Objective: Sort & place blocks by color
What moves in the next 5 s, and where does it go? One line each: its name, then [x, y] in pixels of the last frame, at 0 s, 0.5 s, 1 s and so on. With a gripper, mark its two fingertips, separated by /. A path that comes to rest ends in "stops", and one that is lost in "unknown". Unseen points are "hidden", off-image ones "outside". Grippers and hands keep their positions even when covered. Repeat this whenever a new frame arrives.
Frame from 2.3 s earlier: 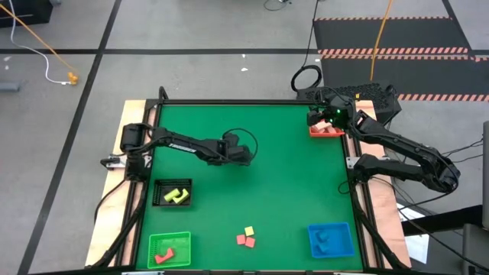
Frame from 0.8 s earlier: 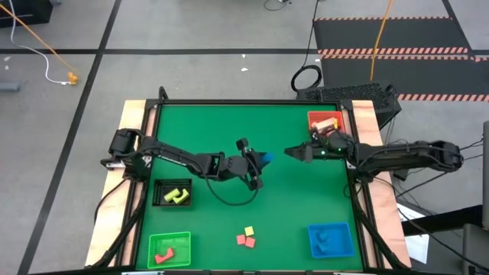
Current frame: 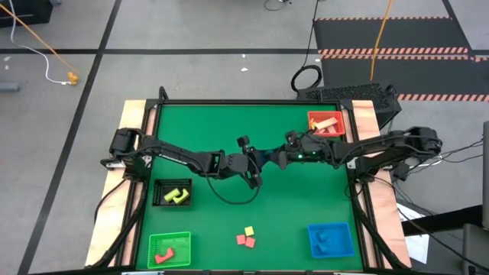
blue block: [264, 156] [266, 155] [278, 154] [293, 175] [308, 202] [323, 229] hidden hidden hidden hidden [332, 244]
robot's left gripper: [267, 151]/[269, 158] [266, 149]/[269, 158] [267, 155]/[270, 166] [264, 155]/[268, 166] [254, 158]/[259, 168] [250, 164]/[255, 173] [249, 177]/[254, 187] [245, 202]/[248, 214] [236, 225]/[237, 238] [240, 232]/[241, 244] [241, 233]/[241, 246]
robot's right gripper: [262, 155]/[265, 152] [264, 155]/[264, 154] [274, 153]/[275, 153] [290, 171]/[291, 171] [305, 210]/[306, 210] [335, 242]/[336, 241] [335, 248]/[338, 246] [328, 253]/[332, 247] [303, 229]/[298, 218] [294, 220]/[291, 206] [288, 218]/[286, 204]

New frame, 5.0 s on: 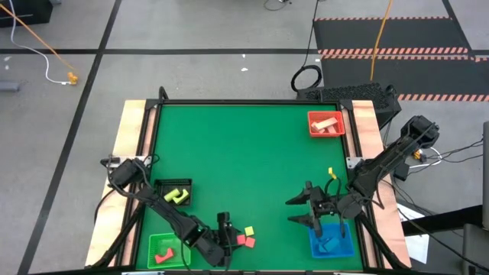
red cube: [241, 239] [241, 238] [241, 228] [215, 236] [190, 244] [169, 251] [169, 251] hidden hidden hidden hidden
robot's left gripper: [241, 233]/[241, 246] [242, 234]/[242, 241] [242, 227]/[243, 234] [220, 240]/[221, 248] [183, 249]/[186, 255] [166, 250]/[170, 255] [163, 248]/[174, 258] [171, 248]/[180, 260] [191, 250]/[197, 264] [204, 249]/[208, 263] [213, 238]/[217, 254]
robot's right gripper: [288, 218]/[286, 204] [288, 219]/[286, 204] [287, 211]/[285, 197] [283, 208]/[281, 194] [269, 225]/[267, 210] [254, 244]/[252, 228] [254, 244]/[254, 228] [254, 246]/[253, 230] [247, 252]/[245, 236] [246, 249]/[246, 243] [249, 255]/[248, 248]

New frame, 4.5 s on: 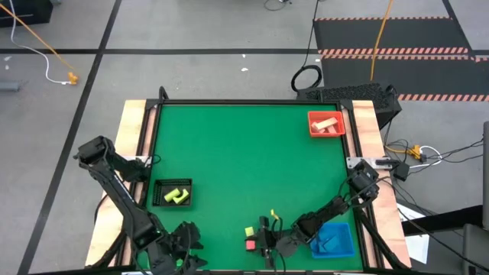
red cube: [251, 244] [254, 250] [251, 244] [248, 234] [245, 226] [244, 224] [235, 231] [208, 243] [175, 247] [181, 242] [183, 244]
robot's left gripper: [204, 249]/[208, 263] [213, 238]/[217, 254] [230, 242]/[229, 262] [247, 225]/[249, 246] [252, 215]/[255, 236] [253, 217]/[255, 228] [250, 223]/[251, 232] [212, 248]/[213, 255] [169, 250]/[173, 255] [161, 247]/[170, 256] [175, 260]/[182, 269]
robot's right gripper: [246, 249]/[246, 243] [249, 255]/[248, 248] [249, 252]/[247, 243] [246, 235]/[244, 227] [241, 231]/[240, 223] [240, 230]/[240, 222] [255, 240]/[253, 215] [258, 246]/[257, 225] [247, 242]/[247, 224] stops

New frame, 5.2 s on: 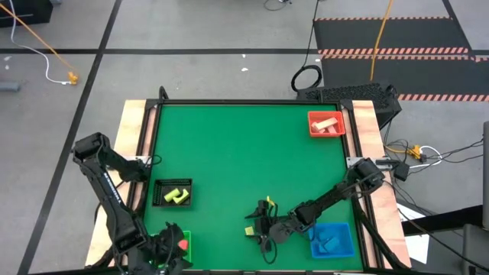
yellow cube: [249, 231] [249, 231] [249, 236] [247, 237] [244, 235] [241, 233] [241, 228] [238, 222] [233, 215] [199, 193] [174, 183]
robot's left gripper: [186, 256]/[191, 267] [202, 249]/[204, 261] [208, 240]/[212, 252] [214, 225]/[219, 237] [231, 228]/[235, 240] [240, 224]/[246, 234] [245, 223]/[248, 228] [245, 223]/[247, 225] [242, 221]/[243, 223] [207, 194]/[209, 196] [173, 179]/[175, 181]
robot's right gripper: [245, 235]/[245, 219] [248, 237]/[247, 224] [249, 240]/[248, 233] [243, 238]/[241, 231] [241, 237]/[239, 230] [241, 237]/[239, 230] [240, 229]/[239, 222] [242, 234]/[240, 223] [257, 231]/[255, 215] [281, 208]/[282, 193] [289, 197]/[290, 182]

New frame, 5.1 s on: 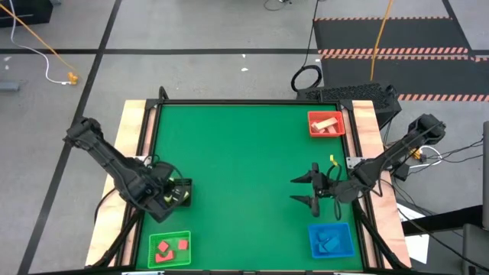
yellow cube: [170, 182] hidden hidden hidden hidden hidden [170, 197] stops
robot's left gripper: [171, 180]/[173, 181] [171, 192]/[174, 193] [171, 190]/[176, 194] [176, 187]/[182, 196] [181, 186]/[187, 196] [192, 182]/[197, 192] [216, 167]/[218, 178] [210, 142]/[213, 152] [194, 133]/[198, 141] [188, 130]/[192, 139] [187, 130]/[191, 139]

